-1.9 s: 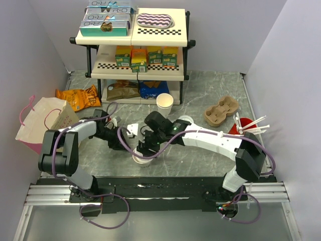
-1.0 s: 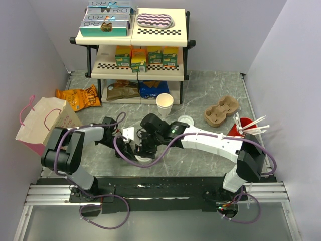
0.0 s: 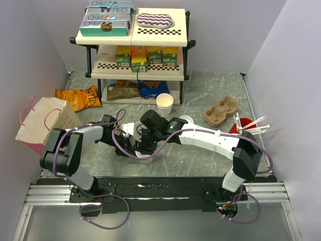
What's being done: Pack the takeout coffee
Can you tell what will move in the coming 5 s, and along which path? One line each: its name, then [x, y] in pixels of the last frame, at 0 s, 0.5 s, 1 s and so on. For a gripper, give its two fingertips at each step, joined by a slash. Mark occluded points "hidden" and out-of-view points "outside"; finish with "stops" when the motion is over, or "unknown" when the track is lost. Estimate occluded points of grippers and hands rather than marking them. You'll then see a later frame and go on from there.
robot's left gripper: [137, 156]/[137, 156] [132, 149]/[133, 148] [133, 147]/[135, 144] [133, 146]/[135, 143] [135, 150]/[137, 147] [136, 151]/[138, 148] [138, 153]/[140, 149] [139, 153]/[140, 148] [139, 155]/[140, 150] [138, 152]/[141, 149] [137, 148]/[141, 144]
robot's right gripper: [142, 154]/[142, 143] [140, 153]/[141, 142] [142, 151]/[143, 140] [149, 140]/[153, 131] [149, 143]/[153, 140] [149, 149]/[153, 147] [150, 152]/[153, 150] [151, 150]/[153, 149] [150, 150]/[153, 150] [149, 151]/[152, 149] [147, 152]/[151, 148]

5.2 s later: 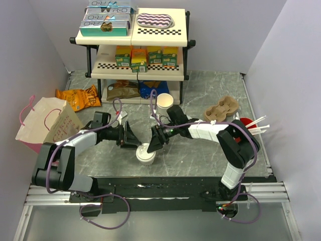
robot's left gripper: [137, 147]/[141, 144] [137, 146]/[142, 144] [139, 152]/[145, 150] [140, 156]/[145, 151] [141, 156]/[144, 150] [139, 149]/[145, 147] [142, 147]/[147, 150] [143, 151]/[148, 155] [146, 152]/[152, 156] [146, 150]/[152, 156] [144, 141]/[150, 148]

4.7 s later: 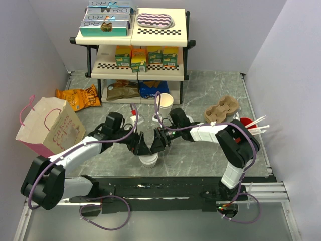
robot's left gripper: [146, 146]/[151, 153] [144, 140]/[150, 147] [141, 142]/[148, 143] [142, 143]/[148, 143] [142, 144]/[148, 144] [142, 146]/[148, 145] [144, 148]/[149, 146] [144, 151]/[147, 146] [139, 137]/[146, 137] [130, 115]/[140, 121] [108, 93]/[123, 102]
robot's right gripper: [149, 153]/[152, 150] [150, 148]/[154, 145] [154, 152]/[159, 148] [154, 154]/[161, 151] [152, 156]/[159, 154] [151, 158]/[156, 154] [151, 159]/[155, 153] [151, 158]/[154, 153] [152, 155]/[156, 149] [160, 150]/[162, 135] [157, 163]/[159, 149]

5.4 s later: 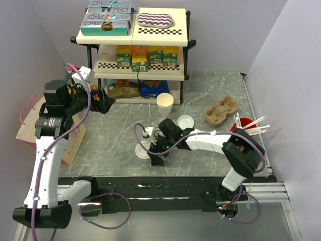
white lidded coffee cup: [144, 152] [133, 137] [121, 122] [122, 120] [125, 118] [126, 121] [128, 124] [128, 125] [124, 121] [117, 115] [114, 110]
robot's left gripper: [98, 92]/[115, 99] [93, 95]/[111, 102] [89, 101]/[107, 106] [95, 119]/[111, 119] [106, 111]/[118, 111] [117, 108]/[123, 109] [122, 113]/[126, 115] [121, 118]/[122, 119] [114, 111]/[115, 112] [112, 106]/[113, 108] [115, 105]/[116, 107]
robot's right gripper: [152, 164]/[155, 151] [129, 144]/[136, 132] [126, 137]/[134, 128] [142, 135]/[149, 124] [141, 128]/[149, 117] [144, 132]/[153, 121] [148, 131]/[157, 120] [150, 131]/[159, 121] [152, 133]/[160, 122] [153, 132]/[162, 121] [156, 131]/[165, 121]

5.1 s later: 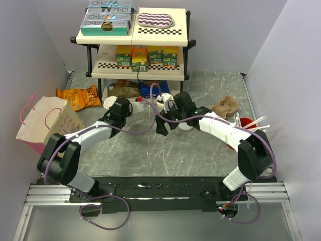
brown pulp cup carrier: [221, 110] [221, 110] [221, 110] [221, 110] [221, 110] [221, 110] [221, 110] [221, 110] [223, 107] [224, 105] [223, 101]
robot's left gripper: [115, 105]/[116, 107] [115, 104]/[119, 111] [113, 103]/[122, 117] [118, 100]/[132, 114] [126, 101]/[139, 115] [127, 99]/[139, 113] [128, 99]/[140, 112] [128, 99]/[140, 112] stops
robot's right gripper: [156, 131]/[166, 121] [158, 132]/[167, 122] [182, 119]/[193, 111] [210, 109]/[222, 102] [218, 105]/[226, 99] [217, 114]/[224, 108] [218, 112]/[225, 107] [220, 112]/[224, 109] [222, 108]/[226, 105] [224, 107]/[228, 104] [223, 100]/[228, 98]

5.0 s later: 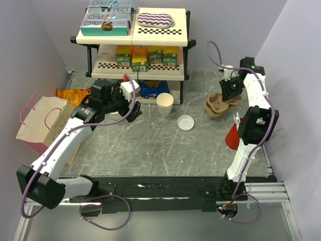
paper bag with pink handles: [51, 130] [51, 130] [51, 130] [51, 130] [51, 130] [51, 130] [52, 129] [59, 127] [94, 127] [118, 124] [135, 121]
brown pulp cup carrier: [224, 101] [221, 102] [215, 99] [206, 102] [202, 104] [199, 106] [199, 106] [198, 108] [194, 109] [184, 102] [178, 98]
brown pulp cup carrier: [222, 106] [215, 110] stops
robot's left gripper: [131, 99]/[142, 112] [131, 99]/[142, 113] [85, 69]/[106, 78] [3, 78]/[33, 79] [1, 119]/[23, 117] [19, 124]/[33, 122] [29, 125]/[29, 125] [38, 121]/[38, 121] [74, 116]/[74, 116] [107, 117]/[107, 118] [119, 110]/[119, 110]
robot's right gripper: [223, 101]/[227, 99] [219, 103]/[223, 101] [214, 101]/[219, 98] [204, 104]/[207, 101] [197, 106]/[200, 104] [196, 108]/[200, 106] [197, 109]/[200, 107] [197, 110]/[200, 107] [196, 110]/[199, 106] [191, 106]/[194, 101] [176, 102]/[178, 96]

